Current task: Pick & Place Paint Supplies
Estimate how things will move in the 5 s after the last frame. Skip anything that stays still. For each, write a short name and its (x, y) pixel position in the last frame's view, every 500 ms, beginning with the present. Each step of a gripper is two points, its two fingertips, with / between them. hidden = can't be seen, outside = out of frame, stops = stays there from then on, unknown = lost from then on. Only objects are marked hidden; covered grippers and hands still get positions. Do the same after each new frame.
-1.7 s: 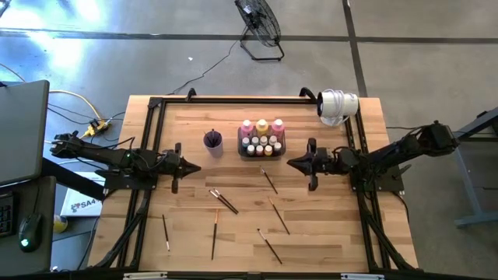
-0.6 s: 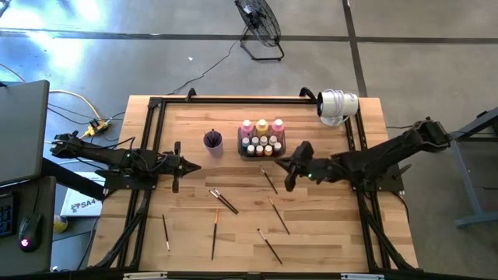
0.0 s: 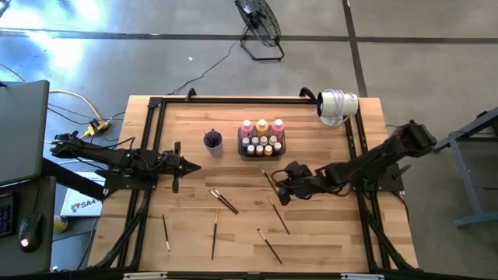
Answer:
short dark paintbrush: (268, 180) (268, 180) (268, 180) (268, 180) (268, 180) (269, 180) (271, 179) (271, 179) (273, 177) (276, 173) (276, 171)
robot's right gripper: (276, 184)/(276, 184) (267, 192)/(267, 192) (269, 196)/(269, 196) (269, 199)/(271, 196) (267, 198)/(269, 195) (271, 196)/(273, 194) (280, 187)/(282, 185) (282, 190)/(283, 189) (280, 185)/(280, 185) (304, 190)/(304, 190) (303, 197)/(303, 197)

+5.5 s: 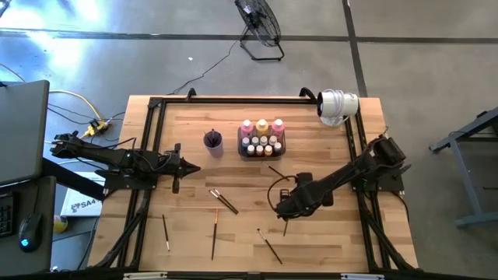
robot's right gripper: (305, 194)/(305, 194) (295, 192)/(295, 192) (295, 193)/(295, 193) (294, 193)/(296, 193) (295, 195)/(299, 196) (294, 197)/(298, 197) (294, 194)/(297, 194) (291, 194)/(294, 194) stops

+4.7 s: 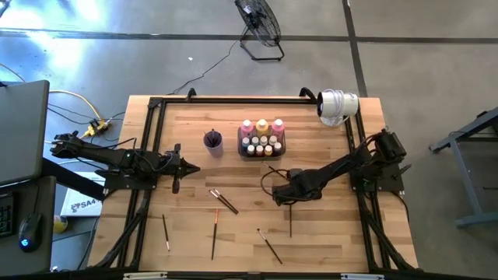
paintbrush with orange ferrule: (290, 215) (292, 212) (281, 200) (268, 186) (251, 164) (235, 150) (218, 138) (212, 132) stops
robot's right gripper: (293, 195)/(293, 195) (288, 190)/(288, 190) (282, 179)/(282, 179) (263, 168)/(263, 168) (249, 149)/(249, 149) (235, 140)/(235, 140) (218, 128)/(218, 128) (211, 122)/(211, 122) stops

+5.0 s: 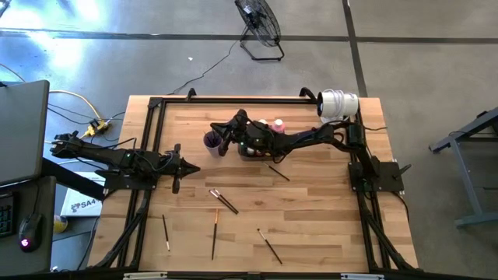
short dark paintbrush: (276, 171) (276, 171) (276, 171) (276, 171) (276, 171) (276, 171) (276, 171) (276, 171) (275, 172) (269, 175) (259, 178)
robot's right gripper: (212, 124)/(212, 124) (212, 125)/(212, 124) (211, 121)/(211, 120) (212, 128)/(212, 127) (245, 155)/(246, 154) (275, 164)/(275, 164) (275, 165)/(275, 165) (276, 170)/(276, 170) (279, 171)/(279, 171) (276, 180)/(276, 180) (263, 185)/(263, 185)

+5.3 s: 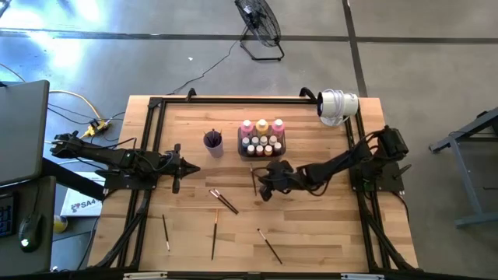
short dark paintbrush: (254, 180) (247, 180) (244, 181) (244, 181) (245, 182) (246, 182) (253, 184) (263, 187) (279, 191) (293, 192) (303, 193)
robot's right gripper: (258, 179)/(258, 179) (249, 178)/(250, 178) (244, 184)/(244, 184) (240, 179)/(240, 179) (239, 190)/(239, 190) (247, 193)/(247, 193) (253, 190)/(253, 190) (258, 193)/(258, 193) (286, 205)/(286, 205) (293, 211)/(293, 211) (316, 207)/(316, 207)

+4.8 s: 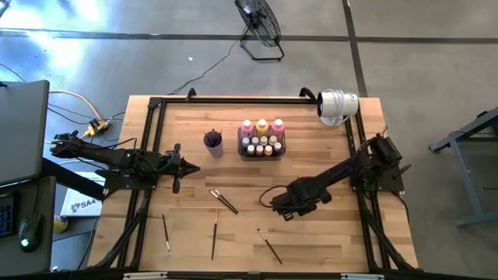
short dark paintbrush: (300, 193) (309, 193) (314, 192) stops
robot's right gripper: (307, 209)/(307, 209) (316, 204)/(317, 204) (321, 203)/(321, 203) (320, 204)/(320, 204) (326, 212)/(326, 212) (326, 210)/(326, 210) (326, 211)/(326, 211) (326, 212)/(326, 212) (322, 214)/(323, 214) (321, 213)/(321, 213) (319, 211)/(319, 211)

